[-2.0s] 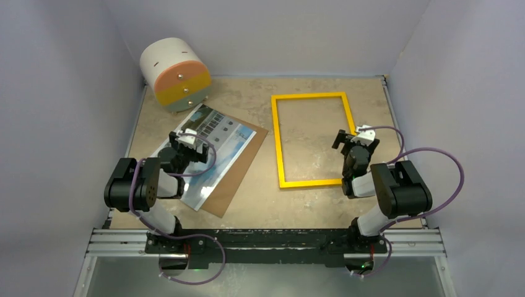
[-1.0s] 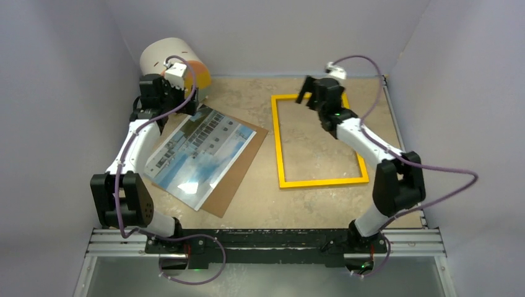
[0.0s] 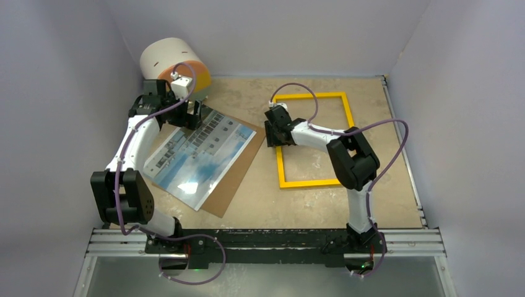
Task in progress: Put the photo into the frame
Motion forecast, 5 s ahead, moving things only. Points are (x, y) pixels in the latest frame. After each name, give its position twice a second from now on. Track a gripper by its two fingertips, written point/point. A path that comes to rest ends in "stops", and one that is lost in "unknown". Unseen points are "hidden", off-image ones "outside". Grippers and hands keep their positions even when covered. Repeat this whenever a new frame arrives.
yellow wooden picture frame: (316, 139) (309, 135) (288, 120) (268, 123) (269, 122) (278, 120) (288, 120) (295, 125) (299, 133) (300, 143) (298, 146)
robot's left gripper: (180, 117)/(202, 123) (188, 125)/(208, 132) (196, 126)/(215, 133) (201, 119)/(219, 128) (220, 97)/(239, 110) (248, 86)/(267, 101) (249, 88)/(268, 103) (239, 117)/(255, 133) (240, 132)/(253, 150) stops
robot's right gripper: (272, 143)/(284, 141) (272, 138)/(275, 138) (252, 107)/(256, 108) (244, 102)/(246, 104) (255, 99)/(256, 102) (268, 96)/(273, 106) (294, 97)/(300, 98) (318, 109)/(323, 110) (331, 130)/(337, 131) (338, 151)/(342, 151) (337, 161)/(342, 161)

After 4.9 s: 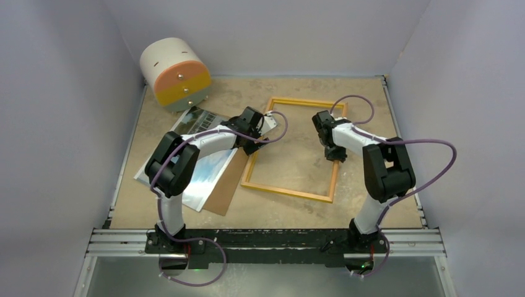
yellow wooden picture frame: (298, 146) (298, 147) (301, 150) (302, 152) (295, 155) (301, 156) (307, 156) stops
robot's left gripper: (239, 129)/(251, 148) (240, 128)/(251, 148) (243, 131)/(254, 151) (247, 139)/(256, 160) (246, 140)/(256, 159) (236, 129)/(248, 148) (252, 135)/(262, 155) (189, 107)/(207, 124) (121, 136)/(144, 147) (122, 140)/(146, 148) (141, 141)/(163, 151)
robot's right gripper: (338, 160)/(342, 161) (334, 158)/(343, 158) (328, 151)/(342, 154) (326, 142)/(344, 147) (322, 149)/(339, 154) (316, 141)/(333, 148) (307, 139)/(322, 146) (261, 143)/(276, 146) (240, 155)/(256, 157) (242, 159)/(258, 161) (240, 158)/(255, 161)

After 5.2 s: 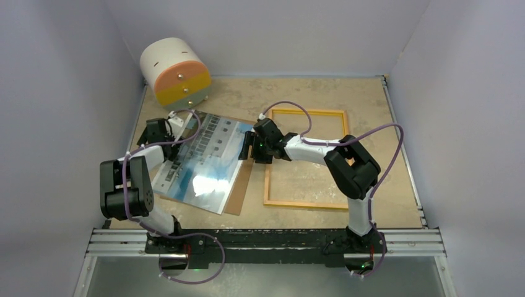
photo of building and sky: (204, 161) (208, 162) (211, 163) (214, 164) (216, 164) stops
brown backing board: (213, 162) (215, 162) (216, 163) (218, 164) (220, 164) (222, 165) (224, 165) (227, 166) (227, 166) (225, 166) (223, 166)
clear plastic sheet: (205, 161) (210, 162) (212, 162) (214, 163) (215, 162) (214, 160) (226, 148) (266, 122) (316, 109) stops
robot's left gripper: (147, 143)/(169, 153) (150, 141)/(171, 152) (153, 139)/(174, 149) (163, 141)/(183, 153) (165, 141)/(183, 154) (165, 141)/(184, 154) (168, 141)/(187, 154) (194, 114)/(212, 131) (259, 127)/(271, 145) (264, 137)/(274, 152) (258, 141)/(267, 158)
robot's right gripper: (240, 158)/(255, 161) (240, 158)/(255, 161) (246, 149)/(260, 153) (246, 149)/(258, 153) (245, 144)/(257, 148) (238, 145)/(247, 151) (239, 145)/(239, 145) (295, 105)/(295, 105) (347, 87)/(347, 87) (353, 91)/(353, 91) (347, 92)/(347, 92)

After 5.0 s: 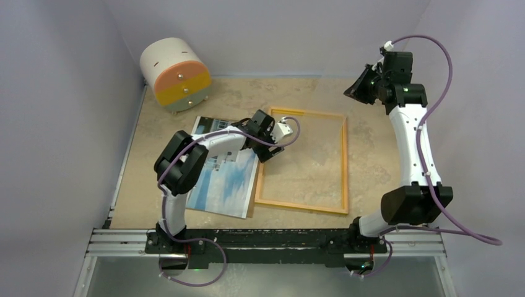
yellow wooden picture frame: (304, 159) (295, 162) stops
photo of building and sky: (221, 166) (210, 167) stops
brown backing board: (223, 166) (214, 167) stops
clear plastic sheet: (317, 112) (307, 112) (289, 104) (280, 139) (279, 157) (278, 162) (276, 162) (275, 163) (276, 163) (280, 163) (285, 163)
robot's left gripper: (258, 141)/(267, 158) (247, 141)/(258, 160) (221, 93)/(239, 109) (199, 123)/(217, 137) (213, 139)/(227, 157) (216, 136)/(229, 155) stops
robot's right gripper: (347, 92)/(347, 92) (340, 93)/(340, 93) (313, 95)/(313, 95) (299, 136)/(299, 136) (301, 147)/(305, 150) (299, 153)/(313, 163) (302, 158)/(318, 169) (296, 169)/(310, 179) (291, 178)/(303, 188) (294, 182)/(300, 188) (303, 172)/(303, 172)

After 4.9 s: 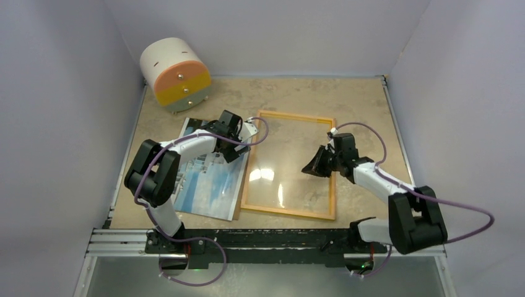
robot's right gripper: (303, 171)/(303, 171) (311, 170)/(311, 170) (317, 169)/(317, 169) (322, 167)/(322, 167) (323, 169)/(323, 169) (322, 169)/(322, 169) (319, 165)/(319, 165) (319, 170)/(319, 170) (319, 170)/(320, 171) (314, 169)/(330, 173) (315, 166)/(336, 172)

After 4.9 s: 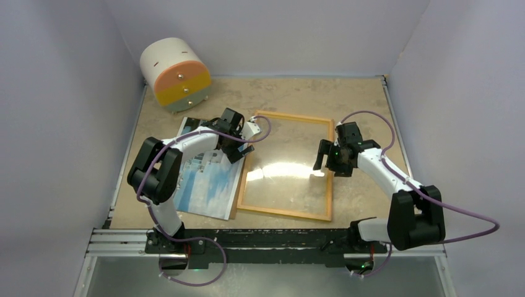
robot's left gripper: (225, 139)/(237, 158) (228, 140)/(240, 159) (235, 136)/(247, 155) (238, 133)/(250, 151) (181, 116)/(199, 131) (166, 149)/(184, 163) (166, 144)/(184, 158) stops
robot's right gripper: (315, 169)/(334, 174) (320, 155)/(339, 164) (320, 146)/(337, 158) (329, 130)/(345, 143) (263, 112)/(283, 116) (233, 129)/(251, 132) (239, 133)/(255, 135) (241, 131)/(251, 132) (239, 129)/(245, 129) (233, 125)/(240, 125) (239, 130)/(245, 130)

